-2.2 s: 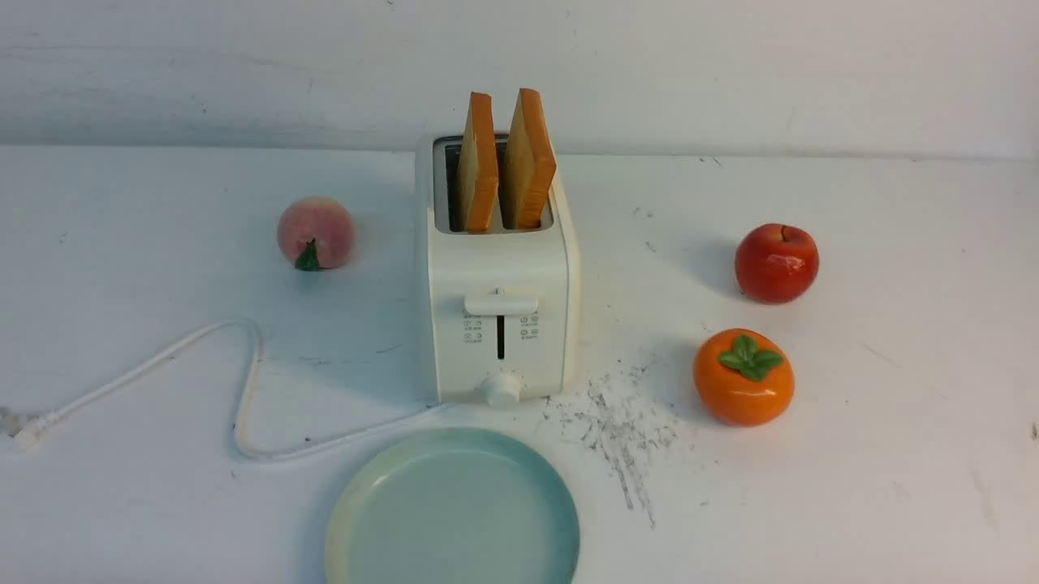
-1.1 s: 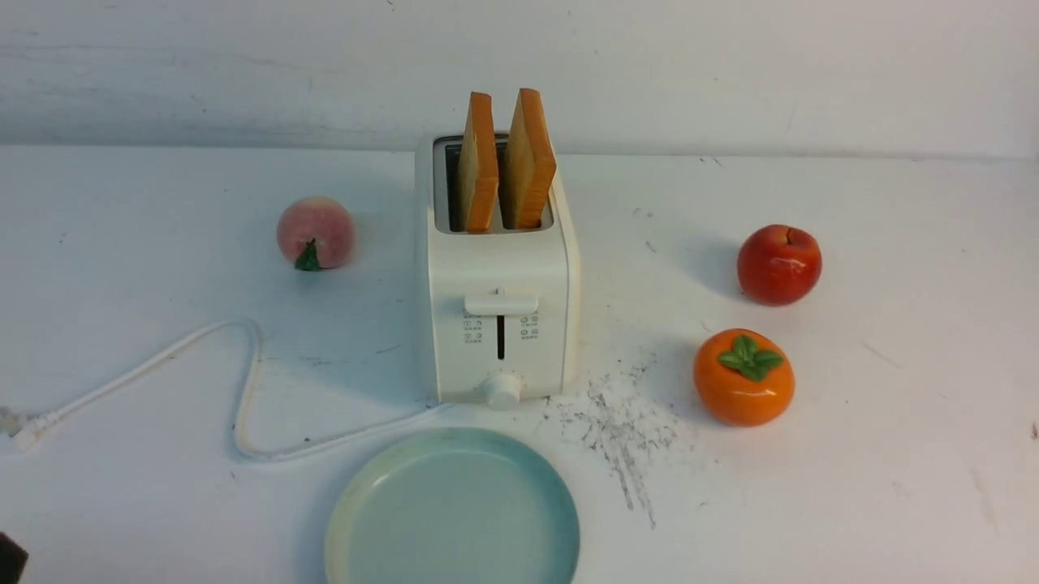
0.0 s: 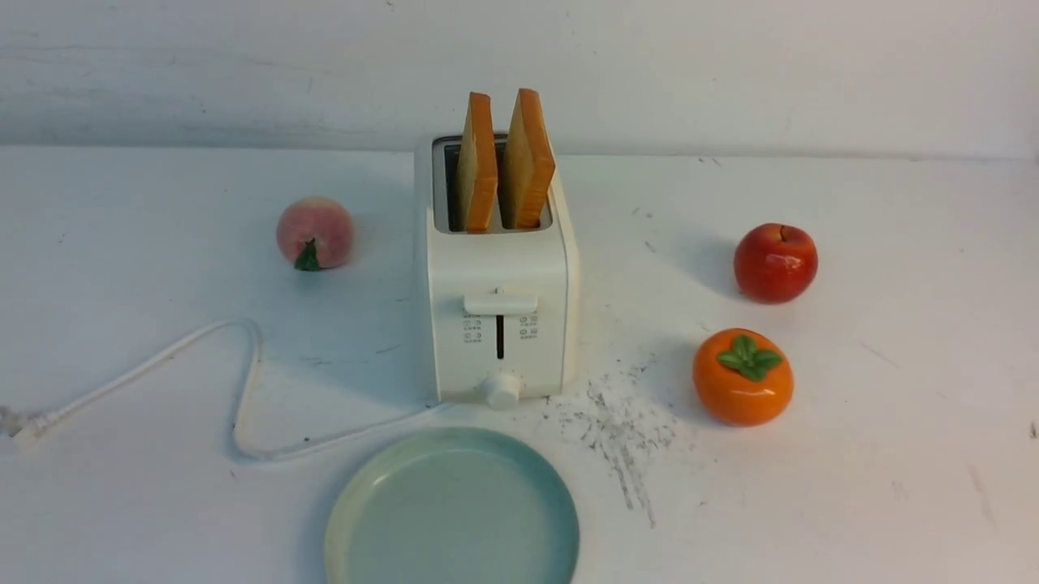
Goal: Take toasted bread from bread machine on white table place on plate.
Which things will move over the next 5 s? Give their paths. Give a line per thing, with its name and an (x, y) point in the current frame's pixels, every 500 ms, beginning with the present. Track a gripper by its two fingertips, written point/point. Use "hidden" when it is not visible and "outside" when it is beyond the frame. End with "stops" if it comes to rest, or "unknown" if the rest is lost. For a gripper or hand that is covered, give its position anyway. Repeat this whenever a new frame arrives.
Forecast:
toasted bread slice: (477, 170) (477, 170) (477, 170) (477, 170) (471, 156) (430, 169) (424, 349) (479, 510) (479, 526) (454, 533) (453, 540)
pale green plate: (453, 530) (453, 530) (453, 530) (453, 530) (453, 530) (453, 530) (453, 530) (459, 530) (470, 533) (471, 542) (471, 542)
robot's left gripper: outside (233, 299)/(233, 299) (349, 197)/(349, 197) (456, 136)/(509, 131) (458, 175)/(488, 177) outside (405, 392)/(418, 396) (447, 478)/(457, 483) (419, 520)/(429, 524) (344, 502)/(410, 536) (220, 353)/(233, 355)
robot's right gripper: outside outside (981, 572)/(1016, 573) (977, 558)/(1012, 559) (977, 541)/(1012, 543) (977, 539)/(1012, 541) (977, 539)/(1012, 541) (975, 540)/(1009, 542) (974, 544)/(1009, 546) (961, 516)/(994, 518) (815, 301)/(839, 299)

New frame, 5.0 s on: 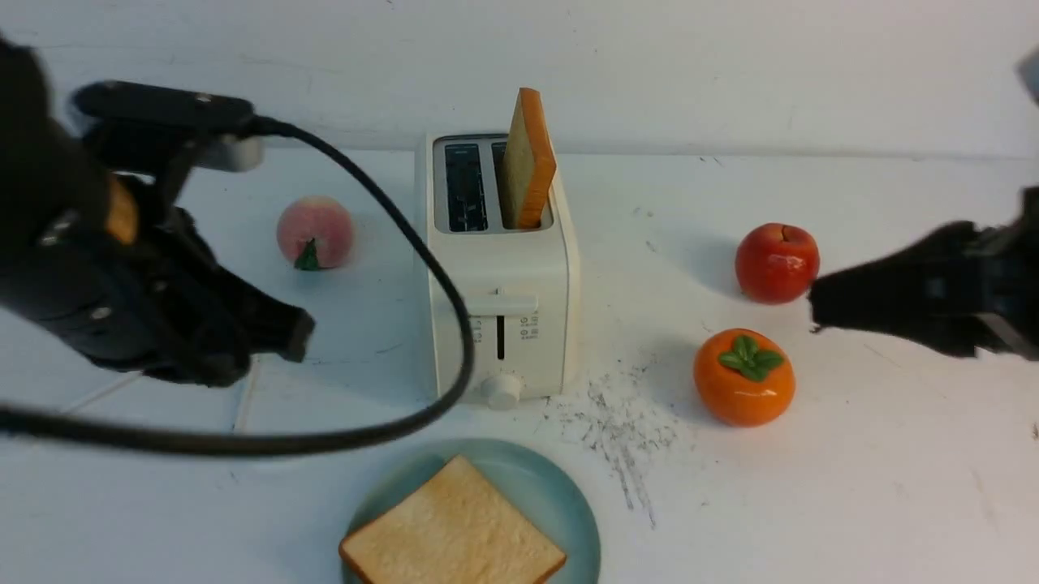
toasted bread slice: (453, 540) (453, 540) (453, 540) (453, 540) (453, 540) (453, 540) (439, 548) (424, 556) stops
toasted bread slice: (528, 165) (528, 165) (526, 170) (523, 255) (518, 393) (492, 496) (453, 494) (435, 502) (446, 513) (455, 522) (455, 522)
pale green plate: (471, 542) (471, 542) (471, 542) (471, 542) (471, 542) (471, 542) (457, 545) (442, 548) stops
robot's left gripper: (220, 353)/(233, 355) outside outside outside outside outside outside outside outside outside outside
robot's right gripper: (815, 301)/(839, 299) (558, 146)/(586, 145) (525, 122)/(573, 125) (549, 111)/(556, 111) (631, 174)/(636, 172) (535, 435)/(539, 434) (477, 438)/(482, 438) (481, 479)/(503, 474) (532, 479)/(575, 453) (936, 199)/(936, 199) outside

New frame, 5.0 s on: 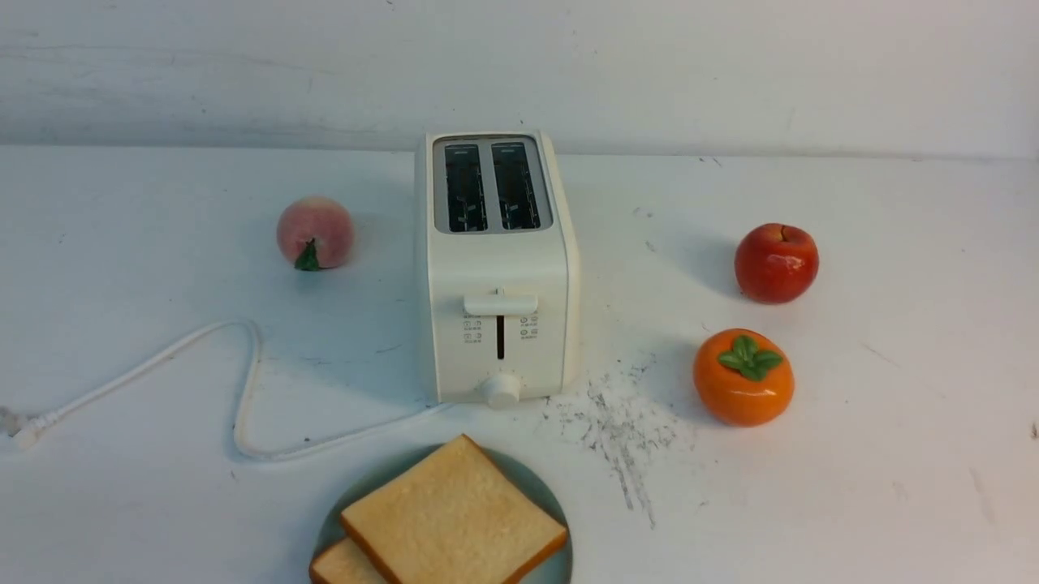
robot's left gripper: outside outside outside (11, 519)/(16, 520) outside outside stops

